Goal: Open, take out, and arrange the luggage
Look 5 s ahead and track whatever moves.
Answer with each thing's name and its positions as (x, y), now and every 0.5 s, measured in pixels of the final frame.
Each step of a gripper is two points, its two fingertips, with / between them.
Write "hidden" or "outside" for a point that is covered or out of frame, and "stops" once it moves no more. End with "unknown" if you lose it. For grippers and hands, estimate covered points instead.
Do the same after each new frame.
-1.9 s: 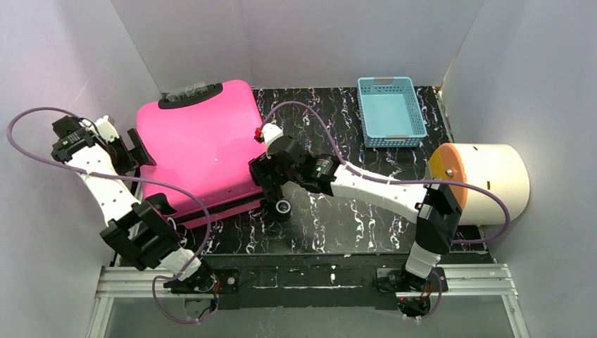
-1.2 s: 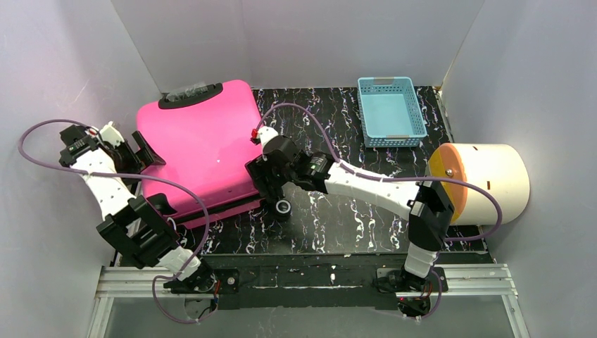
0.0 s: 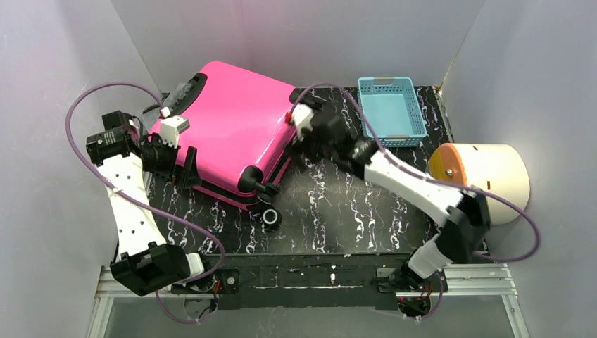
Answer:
pink hard-shell suitcase: (231, 134) (231, 134) (231, 134) (231, 132) (230, 127) (229, 121) (235, 117) (243, 111) (256, 108) (271, 112) (270, 110)
black and white striped garment: hidden hidden hidden hidden hidden (232, 133) (236, 138) (242, 146) (253, 158) (267, 168) (267, 164)
beige folded garment: hidden hidden hidden hidden hidden (238, 139) (243, 143) (249, 149) (260, 159) (271, 169) (271, 165)
dark green drawstring shorts: hidden hidden hidden hidden hidden (250, 145) (253, 148) (258, 154) (267, 162) (277, 171) (277, 166)
robot's left gripper: (180, 168)/(201, 180) (178, 167)/(201, 178) (180, 171)/(202, 182) (183, 166)/(202, 180) (210, 163)/(219, 190) (228, 159)/(228, 185) (236, 165)/(233, 185) (244, 191)/(244, 192) (261, 216)/(261, 216) (284, 217)/(284, 218) (289, 215)/(289, 215)
robot's right gripper: (293, 158)/(313, 138) (264, 206)/(277, 181) (261, 202)/(269, 189) (247, 185)/(256, 174) (245, 113)/(256, 108) (244, 83)/(257, 79) (247, 67)/(260, 62) (261, 42)/(275, 39) (314, 4)/(331, 2) (326, 5)/(342, 1) (325, 4)/outside

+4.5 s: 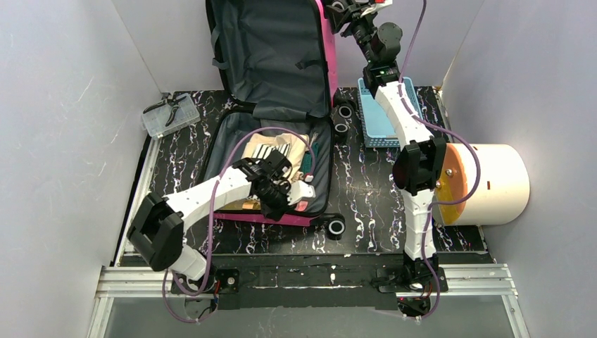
light blue plastic basket: (391, 112) (391, 112) (391, 112) (391, 112) (391, 112) (391, 112) (391, 112) (391, 112) (386, 117) (377, 134) (377, 138)
robot's left gripper: (281, 218)/(281, 218) (289, 215)/(289, 215) (295, 207)/(295, 207) (295, 202)/(295, 203) (287, 182)/(292, 200) (288, 147)/(297, 173) (241, 145)/(258, 155) (239, 153)/(256, 161) stops
robot's right gripper: (327, 5)/(343, 1) (324, 4)/outside (324, 32)/(349, 27) (324, 57)/(349, 50) (314, 85)/(338, 76) (305, 109)/(328, 100) (309, 127)/(330, 122) (360, 119)/(384, 117) (359, 136)/(359, 136) (346, 158)/(346, 158) (348, 160)/(350, 160)

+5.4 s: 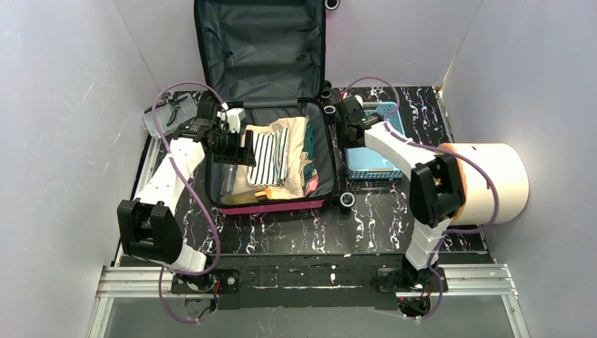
black and white striped garment: (268, 158) (268, 158) (268, 158) (268, 158) (267, 159) (269, 153) (284, 141) (331, 120) (373, 136) (377, 143) (377, 145)
robot's left gripper: (239, 162)/(256, 164) (247, 164)/(260, 162) (250, 165)/(262, 162) (252, 164)/(261, 162) (257, 164)/(262, 163) (260, 162)/(260, 162) (268, 141)/(268, 141) (333, 125)/(333, 125) (367, 138)/(367, 138) (359, 144)/(367, 146) (361, 131)/(370, 135)
robot's right gripper: (343, 145)/(358, 144) (272, 142)/(286, 140) (273, 154)/(290, 152) (275, 154)/(291, 152) (269, 156)/(280, 155) (277, 153)/(278, 153) (286, 129)/(287, 129) (354, 114)/(355, 114) (385, 126)/(386, 125) (389, 128)/(406, 123) (385, 129)/(397, 127)

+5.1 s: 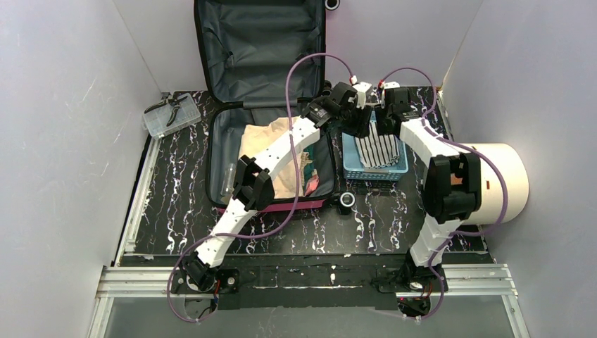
robot's left gripper: (361, 129)/(370, 134) (334, 133)/(343, 136) (313, 138)/(322, 141) (308, 135)/(317, 138) (254, 133)/(275, 134) (236, 161)/(253, 158) (240, 163)/(256, 160) (253, 160)/(254, 159) (249, 162)/(252, 161) (251, 165)/(251, 165) (250, 150)/(250, 150)
robot's right gripper: (383, 129)/(395, 127) (361, 148)/(373, 149) (360, 153)/(361, 153) (347, 149)/(360, 149) (319, 128)/(340, 127) (288, 153)/(308, 154) (287, 160)/(307, 161) (287, 161)/(296, 162) (284, 157)/(287, 157) (285, 153)/(287, 153) (289, 138)/(292, 138)

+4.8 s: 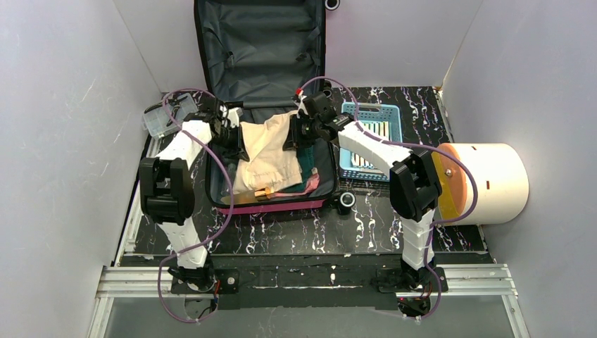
beige folded garment: (268, 154) (272, 146) (276, 141) (295, 128) (335, 125) (373, 135) (371, 139) stops
robot's left gripper: (250, 159)/(250, 159) (251, 150)/(251, 150) (256, 143)/(256, 143) (268, 132)/(268, 132) (326, 125)/(326, 125) (359, 139)/(359, 139) (352, 139)/(352, 139) (351, 138)/(353, 141) (358, 129)/(364, 136) (352, 155)/(356, 159) (352, 156)/(357, 160)
robot's right gripper: (285, 147)/(287, 147) (290, 136)/(293, 136) (292, 130)/(295, 130) (304, 118)/(307, 118) (359, 103)/(363, 104) (395, 126)/(398, 127) (387, 135)/(391, 136) (387, 136)/(398, 138) (386, 123)/(397, 123) (388, 131)/(391, 131) (387, 133)/(392, 133)

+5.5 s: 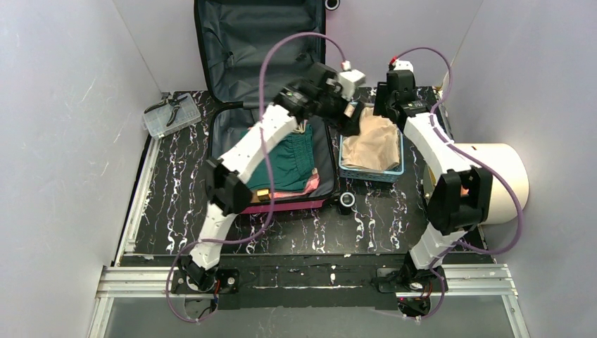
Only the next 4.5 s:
dark green drawstring shorts: (276, 160) (276, 160) (276, 160) (276, 160) (275, 159) (274, 158) (276, 153) (278, 142) (302, 117) (358, 121)
robot's left gripper: (345, 119)/(359, 132) (245, 152)/(264, 152) (240, 173)/(257, 171) (244, 171)/(259, 169) (237, 161)/(255, 160) (241, 168)/(257, 167) (249, 166)/(249, 166) (251, 144)/(251, 144) (259, 135)/(259, 135) (307, 114)/(307, 114)
robot's right gripper: (378, 108)/(393, 110) (298, 138)/(317, 136) (295, 157)/(315, 156) (301, 157)/(305, 157) (302, 154)/(303, 154) (298, 146)/(299, 146) (301, 147)/(302, 147) (301, 134)/(302, 134) (307, 119)/(308, 119) (350, 94)/(351, 94)

